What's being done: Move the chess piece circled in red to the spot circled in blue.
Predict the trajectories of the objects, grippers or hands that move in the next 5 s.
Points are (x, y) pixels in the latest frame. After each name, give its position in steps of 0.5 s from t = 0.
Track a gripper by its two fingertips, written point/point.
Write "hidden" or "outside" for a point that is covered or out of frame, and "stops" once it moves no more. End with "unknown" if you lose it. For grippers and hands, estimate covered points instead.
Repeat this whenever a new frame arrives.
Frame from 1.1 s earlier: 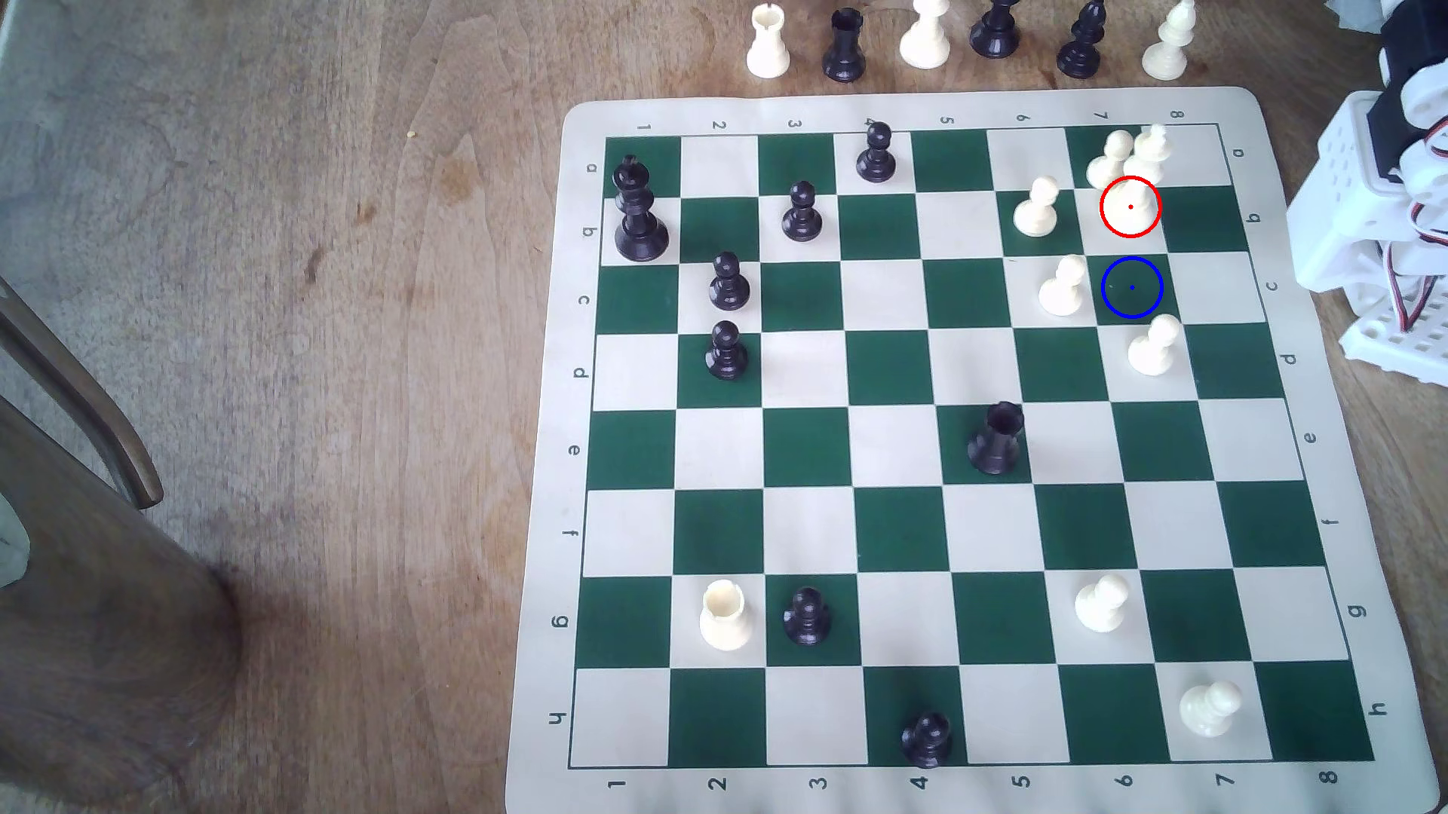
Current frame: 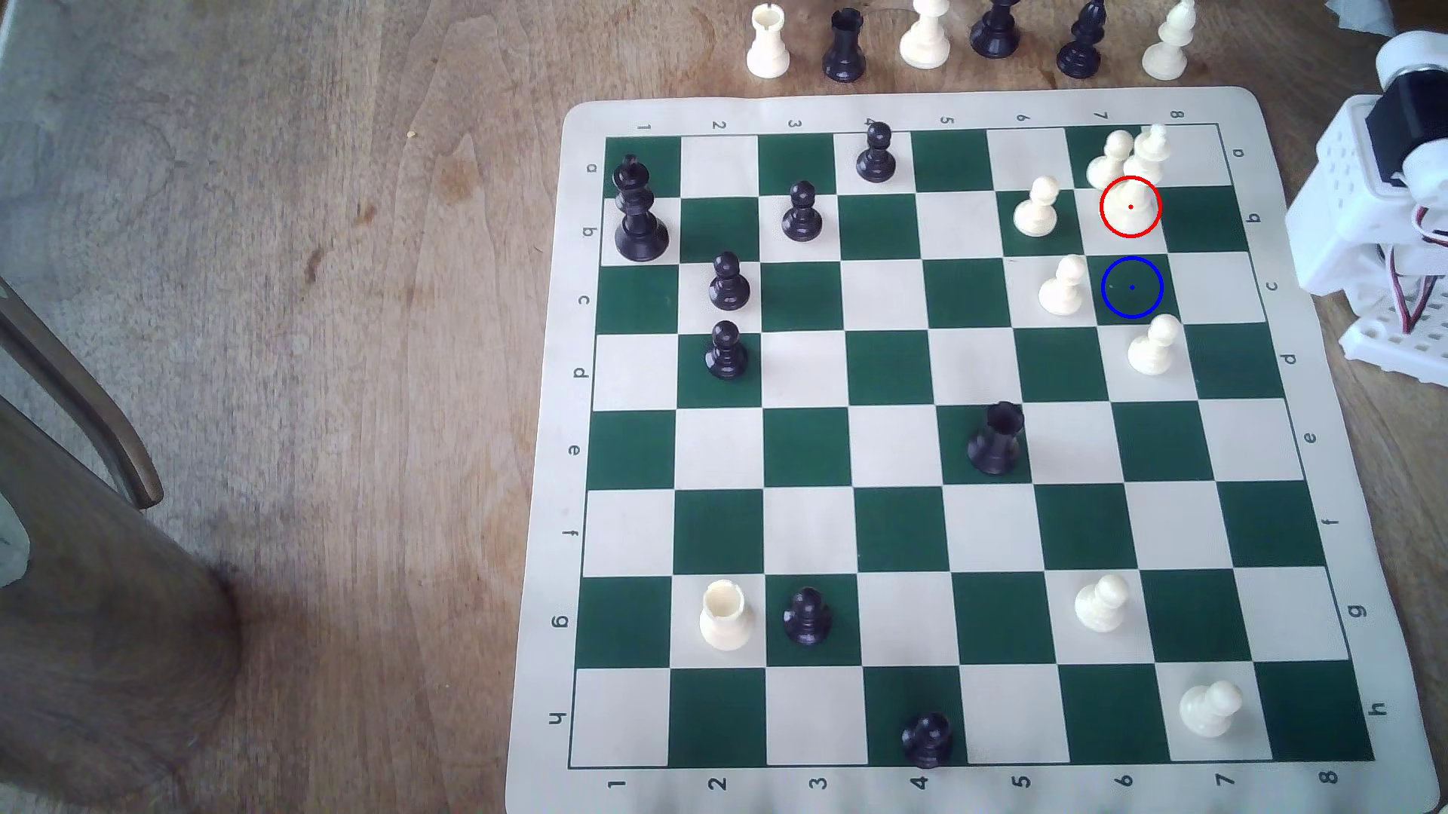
white chess king: (1138, 183) (1138, 183) (1138, 183) (1138, 183) (1138, 183) (1138, 183) (1138, 183) (1138, 183) (1138, 183) (1153, 158) (1179, 115)
gripper: outside outside outside (1164, 88)/(1209, 52) (1152, 140)/(1191, 104) (1134, 158)/(1173, 123) (1113, 162)/(1148, 131) (1106, 170)/(1133, 146) (1107, 170)/(1123, 156) (1131, 182)/(1147, 168) (1152, 107)/(1166, 92)

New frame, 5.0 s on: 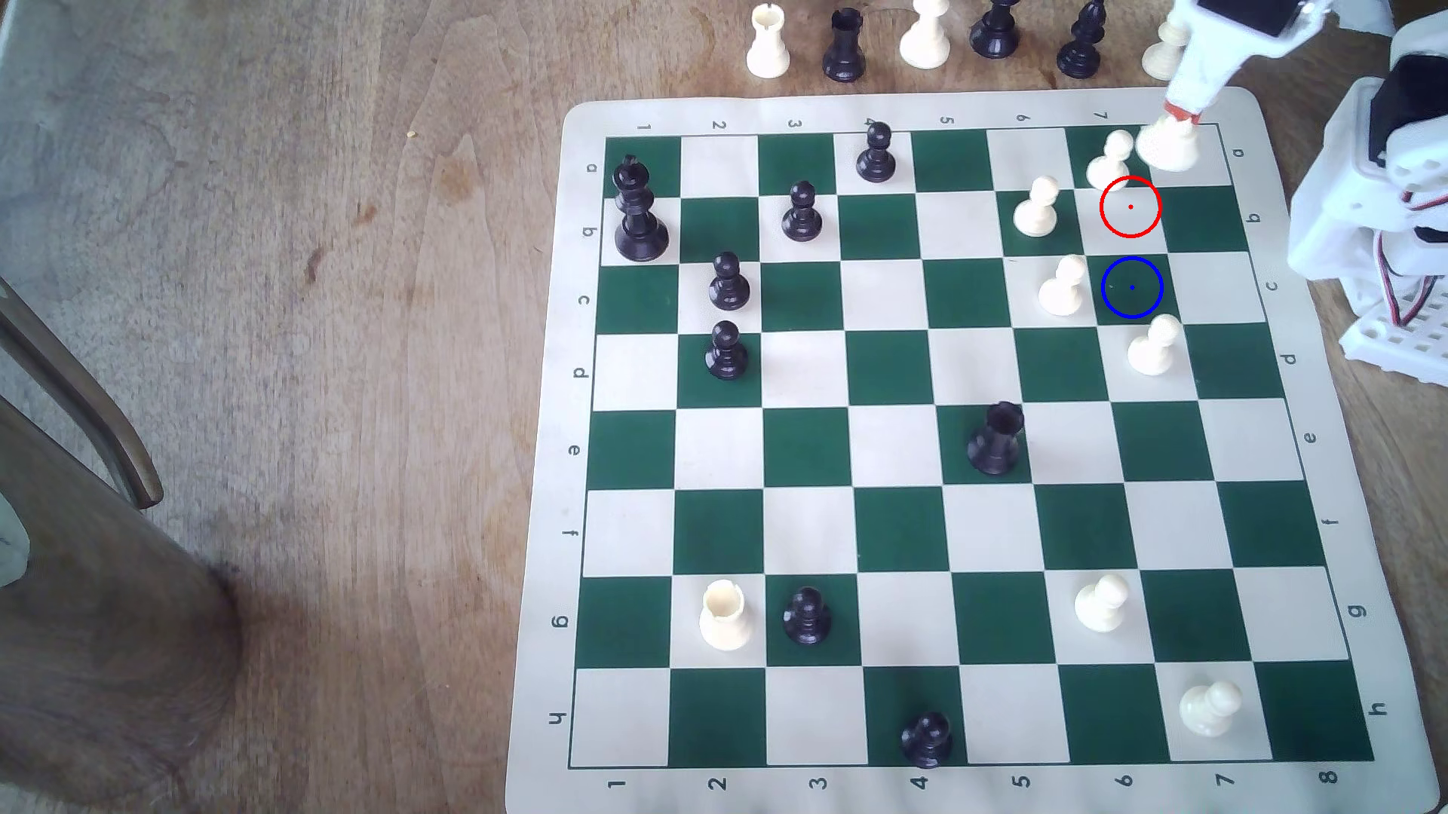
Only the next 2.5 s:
white chess king: (1179, 115) (1138, 211) (1152, 260) stops
gripper: (1152, 107)/(1166, 92) (1104, 222)/(1117, 204) (1122, 266)/(1134, 248) stops

